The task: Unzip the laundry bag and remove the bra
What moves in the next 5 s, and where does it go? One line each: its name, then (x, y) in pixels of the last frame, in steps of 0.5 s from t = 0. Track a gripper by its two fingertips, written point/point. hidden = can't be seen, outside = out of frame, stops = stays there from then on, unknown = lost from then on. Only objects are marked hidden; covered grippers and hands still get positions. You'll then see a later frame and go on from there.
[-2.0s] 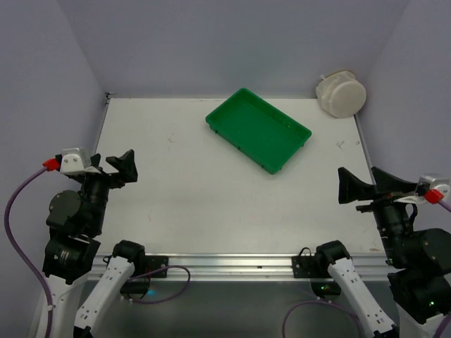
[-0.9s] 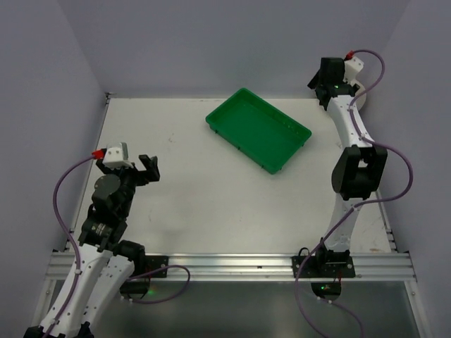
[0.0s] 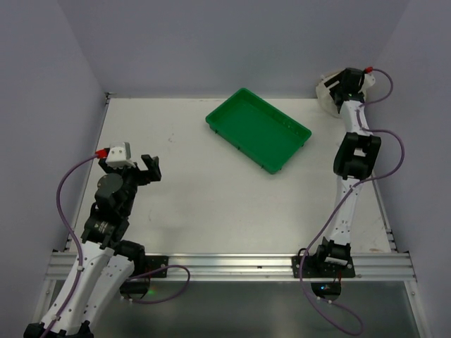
cream mesh laundry bag: (341, 94) (342, 94) (322, 95) (254, 104) (222, 194) (221, 196) (220, 196) (216, 190) (209, 182) (204, 178) (201, 175)
robot's left gripper: (130, 159)/(156, 157) (130, 159)/(157, 157) (131, 159)/(158, 157) (138, 161)/(163, 160) (143, 170)/(166, 166) (149, 180)/(170, 174) (152, 187)/(173, 181) (158, 189)/(178, 183) (169, 190)/(183, 182) (178, 191)/(187, 181) (185, 182)/(187, 179)
robot's right gripper: (329, 85)/(338, 99) (337, 92)/(337, 92) (332, 96)/(332, 96) (274, 113)/(275, 113) (236, 191)/(241, 191) (220, 186)/(234, 180) (200, 194)/(210, 190) (203, 182)/(203, 182) (206, 169)/(206, 169) (207, 162)/(207, 162) (206, 162)/(206, 163)

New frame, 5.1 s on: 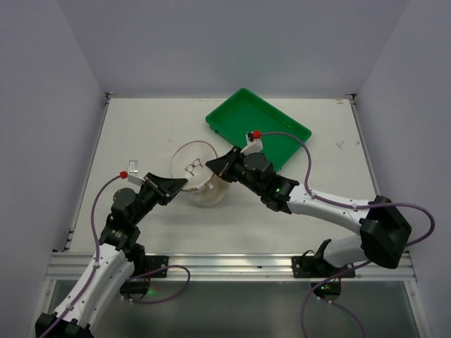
cream mesh laundry bag: (200, 175) (196, 179) (195, 179) (194, 179) (193, 179) (193, 179) (200, 180) (207, 178) (192, 177) (190, 180) (194, 177)
robot's left gripper: (185, 181)/(186, 179) (186, 181)/(186, 181) (185, 179)/(185, 179) (185, 179)/(185, 179) (184, 179)/(184, 179) (184, 180)/(184, 180) (188, 185)/(188, 185) (189, 165)/(196, 161) (166, 174)/(181, 163) (174, 179)/(189, 166) (167, 165)/(183, 152)
robot's right gripper: (208, 163)/(208, 163) (215, 175)/(229, 173) (203, 198)/(211, 195) (201, 194)/(207, 192) (204, 194)/(209, 193) (208, 193)/(209, 192) (232, 184)/(233, 184) (227, 197)/(227, 197) (205, 185)/(206, 185) (207, 189)/(207, 189) (208, 190)/(209, 190)

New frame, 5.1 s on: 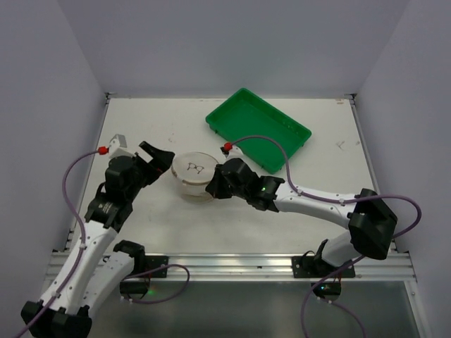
cream mesh laundry bag: (195, 177) (195, 177) (195, 176) (206, 171) (211, 170) (211, 171) (211, 171) (214, 172) (214, 172) (208, 171) (207, 174)
robot's left gripper: (156, 167)/(173, 153) (172, 187)/(184, 174) (192, 184)/(199, 178) (192, 180)/(192, 180) (188, 158)/(193, 156) (176, 172)/(191, 163) (197, 175)/(197, 175) (190, 173)/(190, 173) (181, 163)/(198, 155) (182, 184)/(194, 174) (195, 181)/(195, 181)
robot's right gripper: (207, 188)/(208, 188) (206, 188)/(206, 188) (206, 188)/(206, 188) (236, 184)/(236, 184) (216, 195)/(216, 195) (200, 183)/(200, 183) (207, 187)/(207, 187) (243, 176)/(243, 176) (217, 191)/(217, 191) (205, 189)/(205, 189) (218, 189)/(218, 189)

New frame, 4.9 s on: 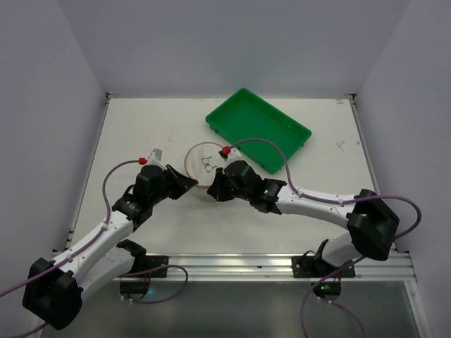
cream mesh laundry bag: (207, 172) (207, 180) (205, 188) (205, 188) (205, 188) (206, 188) (206, 189) (207, 188) (208, 190) (216, 195) (221, 195)
robot's left gripper: (196, 181)/(196, 181) (194, 188)/(194, 188) (166, 186)/(184, 180) (174, 174)/(187, 170) (181, 169)/(188, 167) (185, 168)/(188, 167) (187, 170)/(187, 170) (194, 161)/(194, 161) (236, 176)/(236, 176) (237, 177)/(259, 188) (231, 174)/(252, 181)
robot's right gripper: (209, 190)/(209, 190) (238, 177)/(239, 177) (227, 202)/(237, 197) (232, 195)/(250, 187) (235, 193)/(253, 185) (235, 193)/(253, 186) (233, 194)/(251, 187) (238, 192)/(256, 186) (263, 182)/(281, 182) (275, 180)/(291, 181) (265, 182)/(282, 181)

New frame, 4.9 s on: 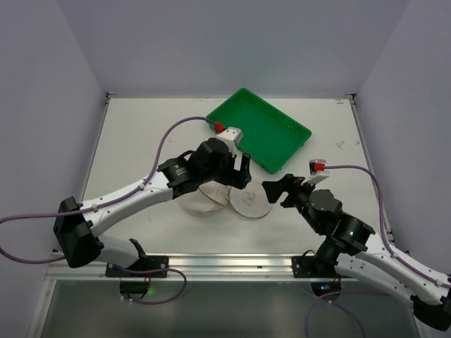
cream mesh laundry bag: (221, 195) (221, 195) (223, 194) (222, 195) (220, 195) (218, 207) (222, 211) (226, 224) stops
white bra: (209, 188) (209, 188) (209, 188) (206, 191) (204, 192) (208, 188) (209, 189) (217, 172) (234, 129) (250, 103) (244, 115)
robot's left gripper: (228, 170)/(250, 178) (194, 156)/(218, 157) (183, 184)/(195, 185) (186, 190)/(187, 190) (186, 192)/(187, 192) (187, 187)/(188, 187) (186, 193)/(186, 193) stops
robot's right gripper: (264, 182)/(281, 182) (242, 182)/(258, 177) (204, 181)/(219, 174) (197, 192)/(211, 184) (200, 190)/(200, 190) (204, 185)/(205, 184) (209, 187)/(210, 187) (222, 171)/(222, 171) (250, 112)/(250, 112) (257, 93)/(257, 92) (244, 107)/(244, 107)

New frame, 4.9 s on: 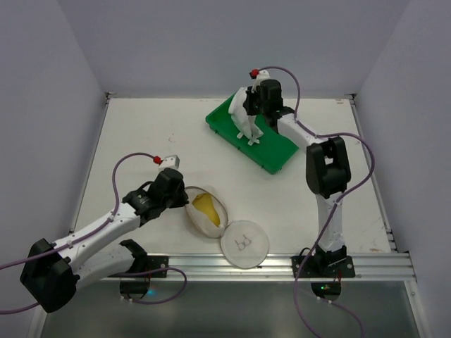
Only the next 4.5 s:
cream mesh laundry bag: (225, 226) (225, 226) (225, 226) (225, 226) (225, 226) (228, 219) (228, 218) (224, 213) (222, 210) (227, 215)
white bra: (244, 115) (245, 118) (246, 122) stops
yellow bra: (206, 209) (206, 209) (206, 209) (206, 209) (206, 209) (208, 205) (206, 204) (204, 200) (212, 178) (239, 139)
robot's left gripper: (186, 196)/(186, 196) (187, 196)/(187, 196) (187, 195)/(187, 195) (187, 195)/(187, 195) (187, 195)/(187, 195) (186, 197)/(186, 197) (189, 199)/(189, 199) (188, 199)/(188, 199) (195, 200)/(195, 200) (191, 207)/(191, 207)
robot's right gripper: (245, 105)/(245, 105) (245, 111)/(255, 112) (249, 110)/(270, 112) (210, 197)/(222, 190) (197, 210)/(206, 204) (204, 202)/(216, 197) (201, 207)/(210, 202) (210, 201)/(211, 201) (212, 184)/(213, 184) (236, 145)/(237, 144)

